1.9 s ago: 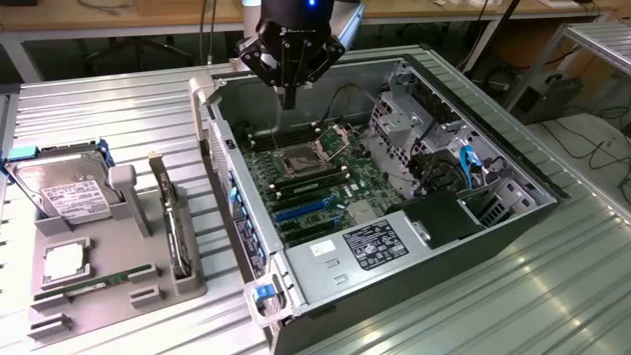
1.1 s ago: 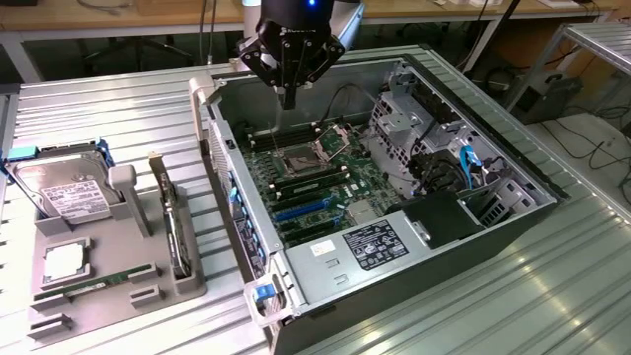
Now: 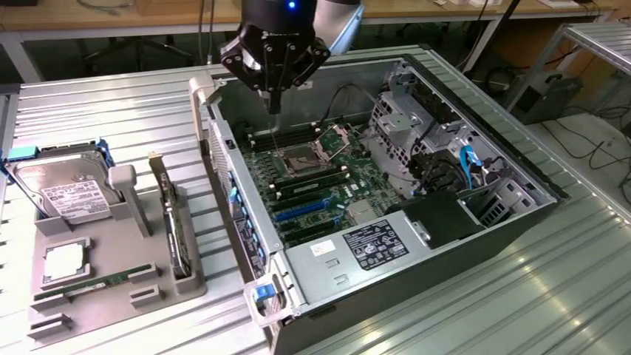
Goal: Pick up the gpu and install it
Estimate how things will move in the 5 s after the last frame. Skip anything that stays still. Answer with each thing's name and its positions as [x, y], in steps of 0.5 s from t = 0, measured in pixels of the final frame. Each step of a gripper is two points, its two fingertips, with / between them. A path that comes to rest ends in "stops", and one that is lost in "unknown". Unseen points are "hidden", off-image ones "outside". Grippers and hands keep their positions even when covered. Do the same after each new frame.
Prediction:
black two-finger gripper: [271, 113]/[278, 113] [255, 121]/[262, 121] [238, 129]/[246, 129] [222, 137]/[229, 137] [205, 147]/[212, 146] [186, 157]/[194, 156] [167, 167]/[175, 166] [154, 174]/[162, 173] [150, 176]/[158, 175] stops

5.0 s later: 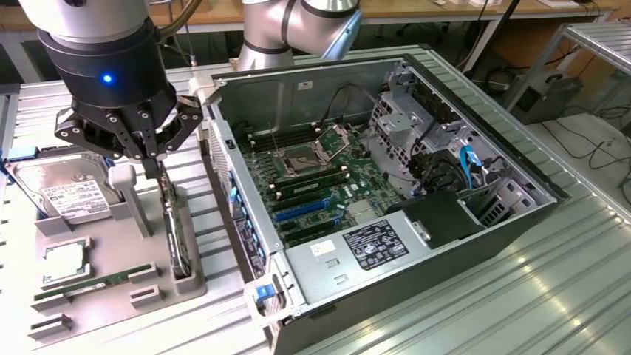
black two-finger gripper: [149, 177]/[157, 177] [141, 180]/[166, 175] [137, 185]/[171, 178] [138, 193]/[171, 187] [138, 202]/[170, 196] [140, 208]/[171, 202] [143, 213]/[174, 206] [146, 217]/[177, 211] [149, 222]/[179, 215] [151, 227]/[182, 220] [153, 230]/[183, 223]

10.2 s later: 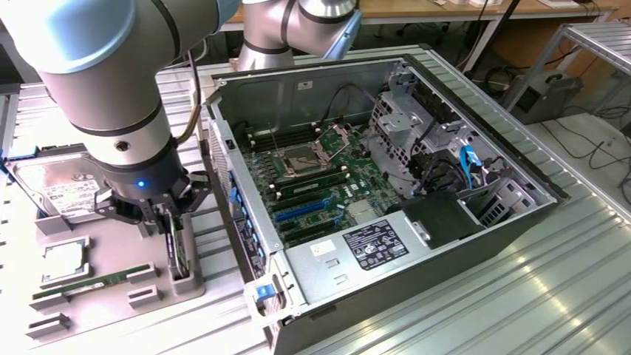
graphics card: [173, 225] [171, 219] [169, 211] [167, 199] [166, 192] [168, 181] [171, 168] [179, 153] [194, 131] [219, 124] [241, 120]
black two-finger gripper: [163, 233]/[178, 229] [161, 226]/[177, 222] [159, 216]/[176, 212] [157, 203]/[175, 199] [156, 195]/[175, 191] [157, 183]/[176, 179] [160, 170]/[180, 166] [166, 153]/[188, 149] [182, 130]/[204, 127] [208, 122]/[228, 119] [230, 117]/[249, 114]

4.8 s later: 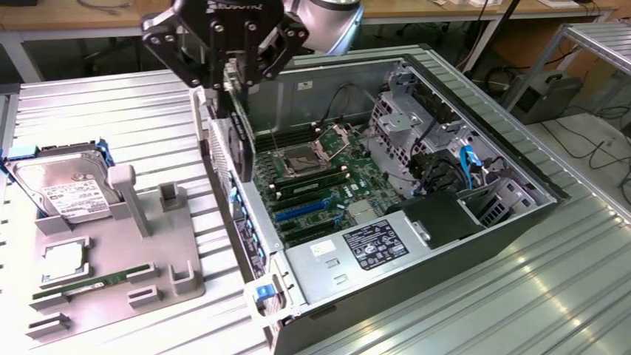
graphics card: [235, 120] [253, 120] [275, 120] [298, 122] [314, 123] [333, 124] [346, 126] stops
black two-finger gripper: [224, 117]/[243, 114] [243, 116]/[261, 113] [266, 116]/[283, 112] [289, 119]/[304, 114] [306, 121]/[320, 116] [325, 124]/[339, 119] [339, 126]/[352, 121] stops

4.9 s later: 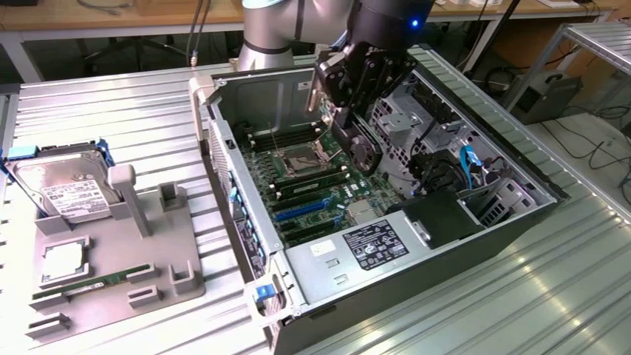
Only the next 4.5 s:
graphics card: [349, 126] [348, 127] [348, 128] [347, 128] [345, 129] [344, 130] [343, 131] [341, 133] stops
black two-finger gripper: [343, 127]/[356, 121] [343, 128]/[355, 121] [343, 129]/[355, 122] [343, 130]/[354, 122] [344, 131]/[353, 123] [346, 133]/[353, 124] [347, 134]/[352, 125] [348, 136]/[352, 126] stops

